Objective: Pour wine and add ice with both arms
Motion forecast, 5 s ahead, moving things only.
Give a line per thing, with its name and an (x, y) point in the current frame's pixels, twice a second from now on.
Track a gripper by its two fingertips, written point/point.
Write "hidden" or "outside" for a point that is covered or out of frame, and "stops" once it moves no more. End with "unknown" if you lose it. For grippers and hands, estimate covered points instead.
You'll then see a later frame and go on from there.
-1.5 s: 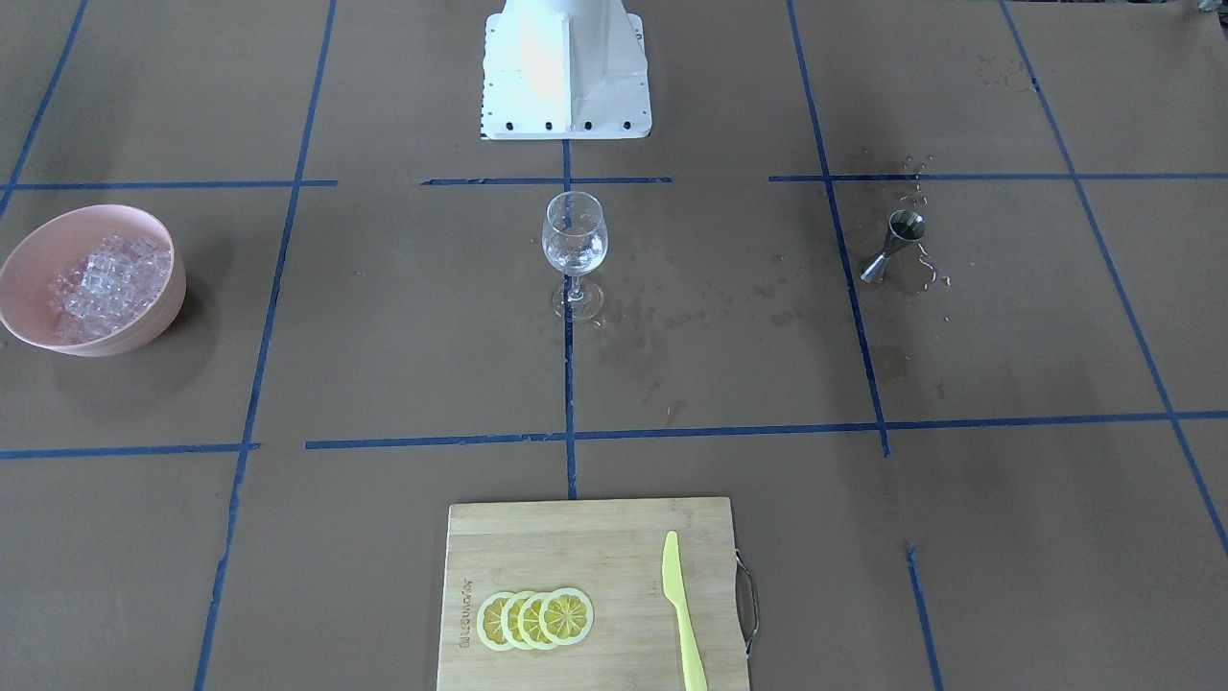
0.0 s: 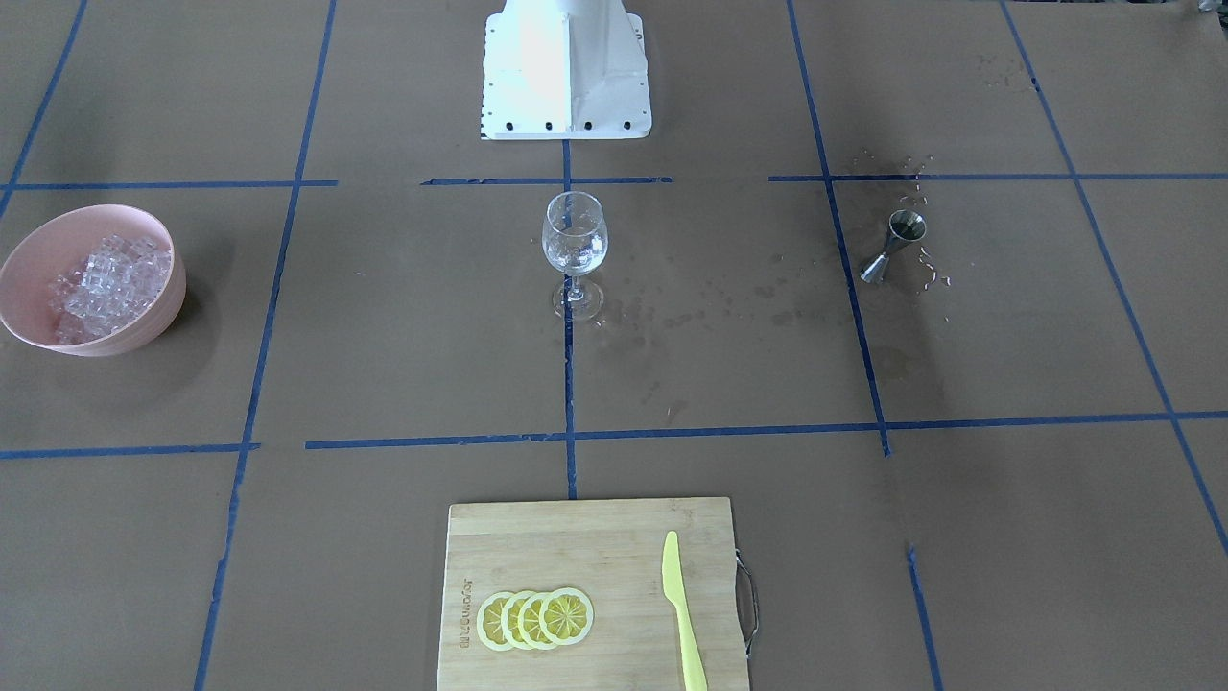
robot's left gripper: outside outside outside outside/(1205, 230) (1110, 289)/(1023, 258) (1002, 265)/(927, 243) (963, 242)/(892, 225) (949, 238)/(882, 224) (934, 243)/(869, 231) (925, 256)/(861, 245) (915, 262)/(871, 255)

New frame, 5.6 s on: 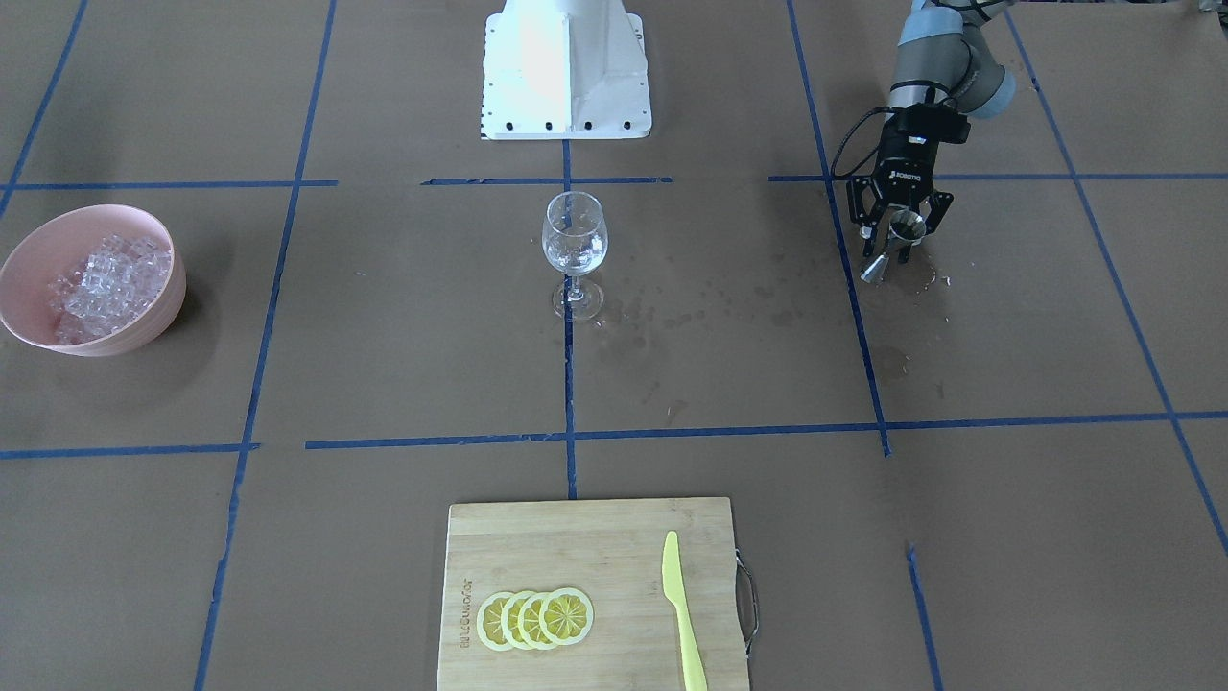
steel jigger: (894, 244) (894, 244) (894, 244) (894, 240) (893, 233) (892, 226) (864, 211) (830, 195) (801, 198) (772, 203) (748, 210)
robot's left gripper: (904, 263)/(871, 257) (903, 263)/(870, 257) (905, 263)/(871, 257) (904, 262)/(872, 257) (895, 261)/(880, 258) (893, 255)/(879, 251) (872, 233)/(857, 227) (833, 217)/(817, 211) (809, 221)/(793, 217) (766, 226)/(749, 223) (761, 232)/(744, 229)

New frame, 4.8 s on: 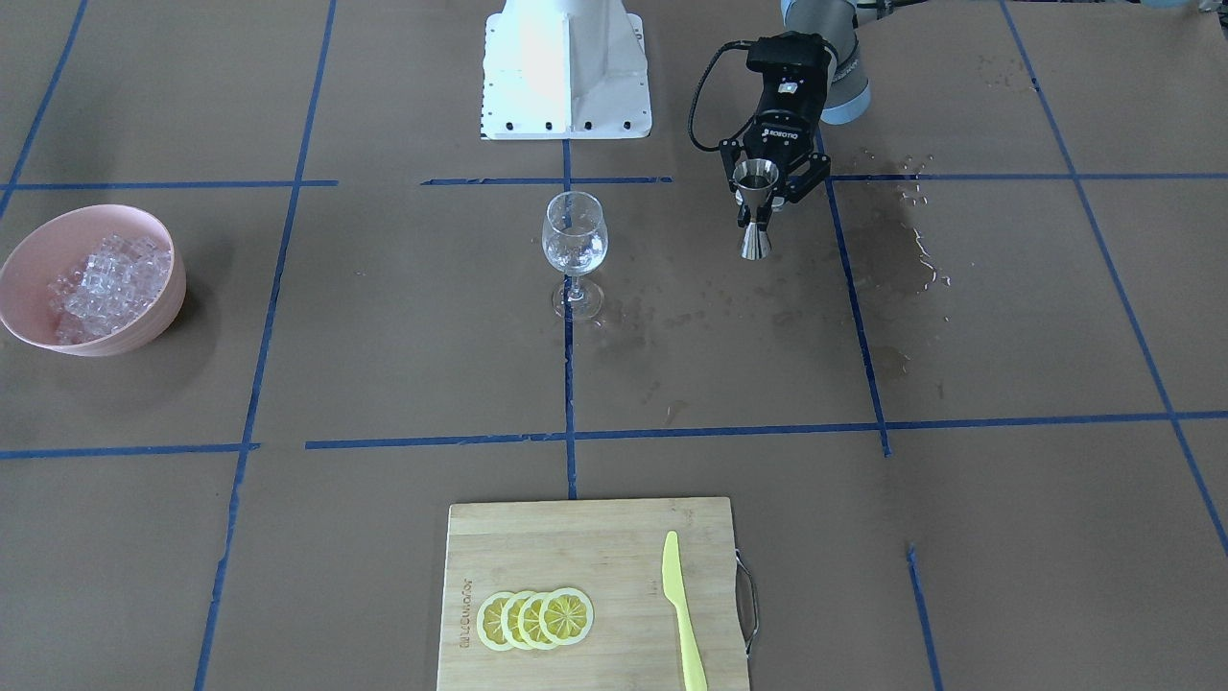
steel jigger: (756, 205) (738, 216) (707, 215) (674, 213) (646, 211) (642, 213) (638, 214) (636, 215) (643, 213) (650, 207) (647, 199)
robot's left gripper: (761, 228)/(744, 225) (757, 239)/(740, 237) (718, 241)/(702, 239) (684, 243)/(668, 243) (654, 237)/(640, 237) (641, 240)/(628, 241) (638, 239)/(628, 241) (641, 237)/(633, 240) (650, 231)/(645, 237) (659, 227)/(657, 234) (650, 218)/(651, 227)

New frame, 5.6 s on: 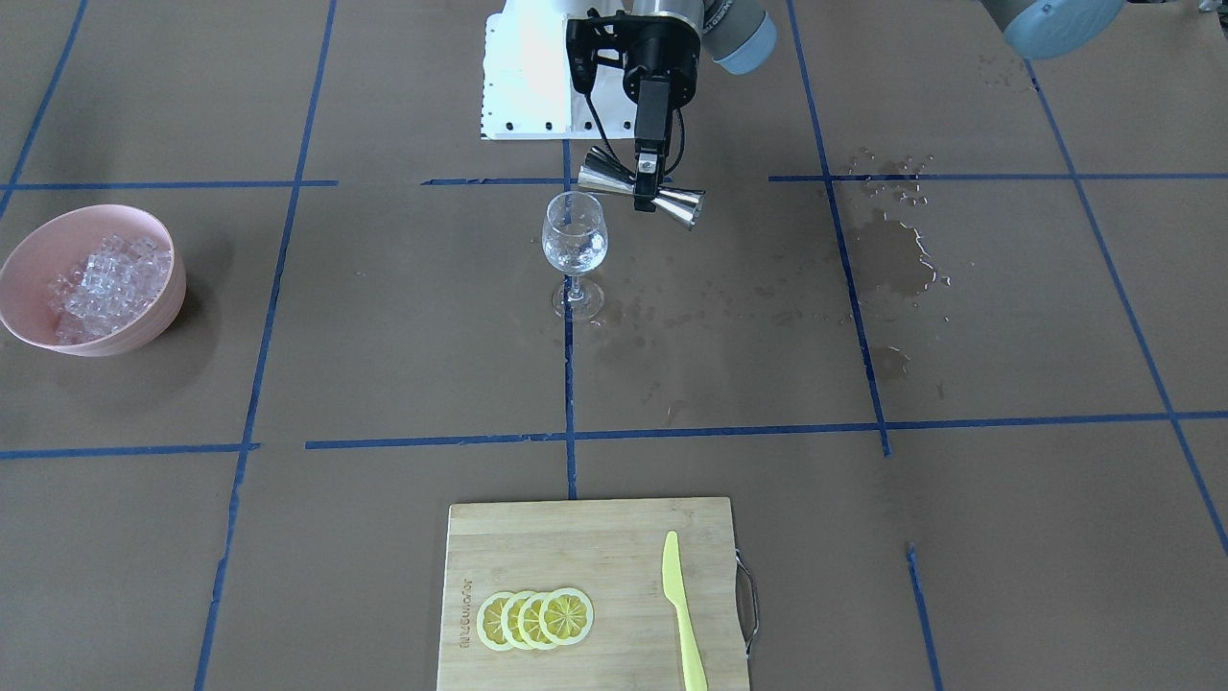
steel jigger: (639, 188) (678, 176) (772, 177) (871, 179) (924, 182) (923, 185) (920, 195) (913, 211) (907, 227) (901, 235) (894, 240)
robot's left gripper: (645, 210)/(646, 220) (674, 190)/(669, 201) (747, 199)/(738, 209) (863, 198)/(850, 207) (946, 192)/(931, 199) (935, 205)/(918, 204) (925, 219)/(909, 214) (920, 233)/(905, 225) (902, 249)/(888, 242) (894, 261)/(880, 255) (890, 263)/(876, 257)

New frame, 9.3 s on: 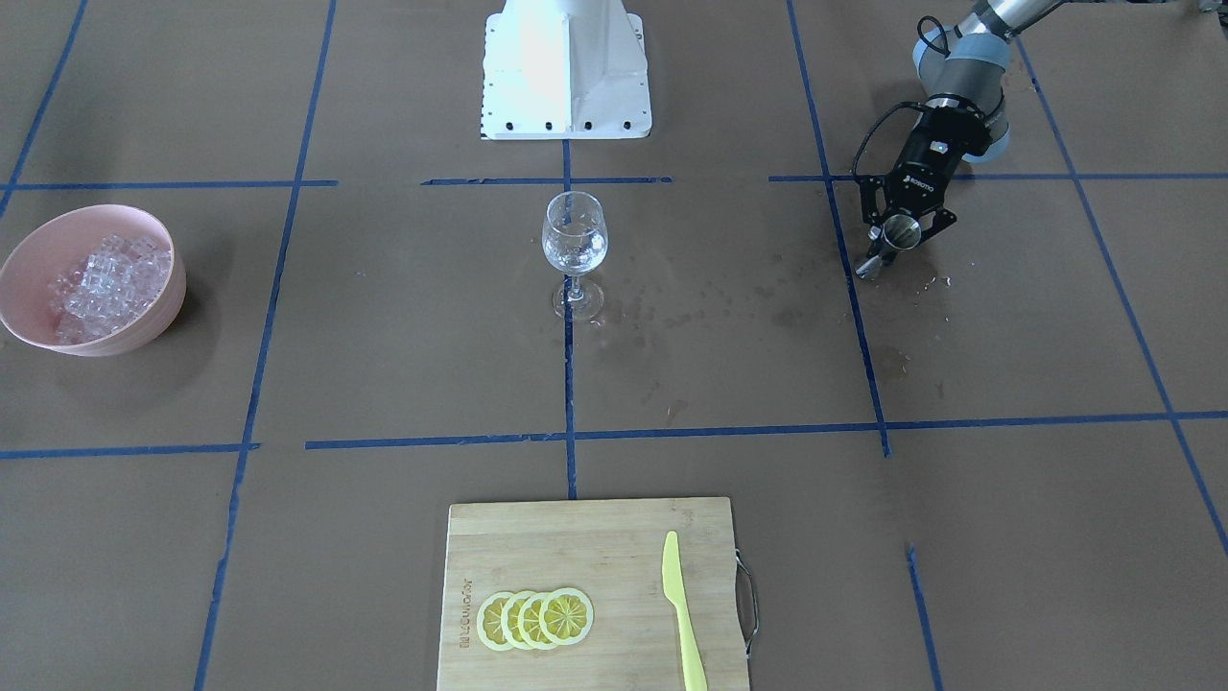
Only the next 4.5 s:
robot's left gripper: (886, 264)/(872, 258) (890, 265)/(875, 259) (893, 267)/(872, 258) (913, 267)/(865, 248) (923, 261)/(861, 237) (925, 251)/(861, 225) (937, 232)/(869, 204) (989, 255)/(913, 227) (1091, 353)/(998, 323) outside/(1182, 389)

